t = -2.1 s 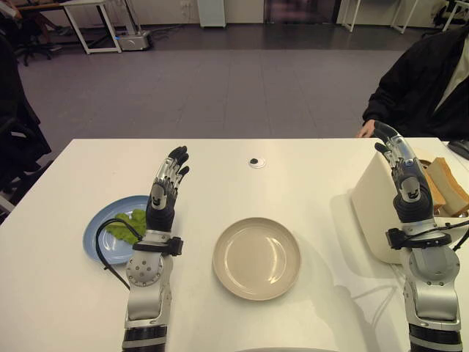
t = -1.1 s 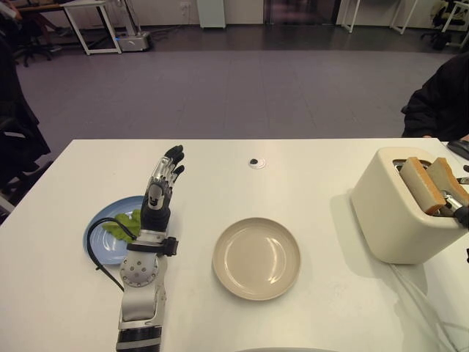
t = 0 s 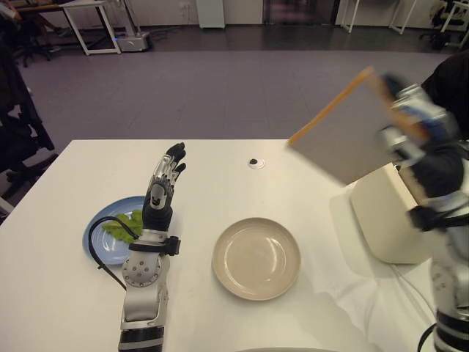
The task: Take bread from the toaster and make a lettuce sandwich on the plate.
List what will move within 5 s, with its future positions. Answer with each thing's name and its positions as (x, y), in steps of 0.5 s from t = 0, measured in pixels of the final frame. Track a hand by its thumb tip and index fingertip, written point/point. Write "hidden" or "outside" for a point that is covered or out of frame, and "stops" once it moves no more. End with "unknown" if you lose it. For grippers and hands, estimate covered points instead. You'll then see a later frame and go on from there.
white bread slice: (353, 126) (256, 249) (256, 253) (256, 257) stops
green lettuce leaf: (133, 227) (133, 227) (134, 226) (136, 226) (138, 226) (140, 227) (138, 227) (137, 226) (143, 218) (201, 224) (260, 239)
left robot hand: (158, 185)/(181, 144) (160, 186)/(184, 144) (159, 203)/(171, 165) (159, 221)/(158, 186) (156, 234)/(148, 202) (142, 225)/(147, 200) (144, 219)/(142, 195) (145, 230)/(143, 203) (146, 223)/(149, 205) (199, 227)/(208, 213) (254, 249)/(266, 228)
right robot hand: (384, 131)/(385, 78) (267, 235)/(253, 218) (307, 214)/(282, 195) (346, 192)/(311, 172) (377, 175)/(334, 154) (377, 177)/(335, 155) (377, 177)/(335, 155) (378, 175)/(336, 153) (379, 174)/(336, 152) stops

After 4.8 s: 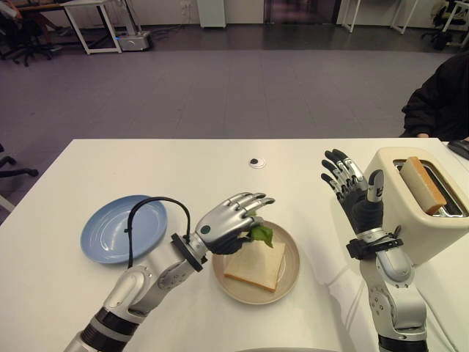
white bread slice: (420, 188) (420, 188) (420, 188) (420, 188) (421, 185) (431, 142) (314, 191) (259, 262) (265, 255) (261, 252) (260, 251)
green lettuce leaf: (254, 234) (270, 246) (270, 250) (270, 250) (270, 250) (270, 250) (270, 250) (269, 248) (267, 240) stops
left robot hand: (250, 238)/(262, 222) (261, 265)/(271, 237) (254, 265)/(265, 219) (160, 169)/(193, 142) (163, 196)/(188, 168) (168, 203)/(190, 172) (170, 200)/(193, 169) (172, 199)/(196, 166) (173, 200)/(197, 166) (175, 202)/(199, 167) (216, 222)/(231, 199)
right robot hand: (377, 172)/(334, 150) (377, 169)/(334, 148) (405, 159)/(355, 133) (468, 213)/(456, 178) (429, 203)/(441, 170) (456, 163)/(463, 139) (341, 198)/(338, 174) (282, 257)/(277, 236) (283, 246)/(276, 221) (283, 225)/(274, 212) (290, 225)/(275, 222)

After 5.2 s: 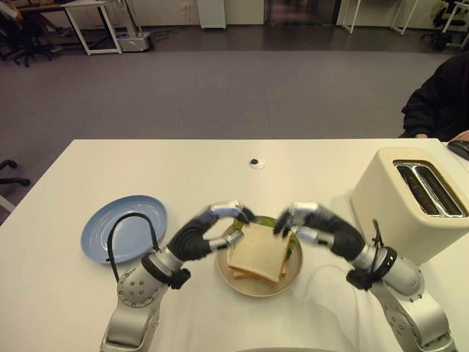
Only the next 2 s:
white bread slice: (259, 254) (259, 254) (266, 213) (268, 202) (268, 202)
white bread slice: (260, 251) (260, 251) (268, 209) (270, 199) (270, 199)
green lettuce leaf: (267, 240) (267, 240) (278, 206) (281, 196) (281, 196)
beige plate: (259, 256) (259, 256) (267, 213) (270, 202) (270, 202)
left robot hand: (243, 234)/(251, 220) (230, 348)/(239, 343) (237, 257)/(243, 246) (244, 242)/(248, 232) (168, 159)/(202, 127)
right robot hand: (295, 230)/(277, 232) (286, 345)/(275, 343) (268, 263)/(264, 250) (273, 238)/(270, 227) (407, 165)/(355, 135)

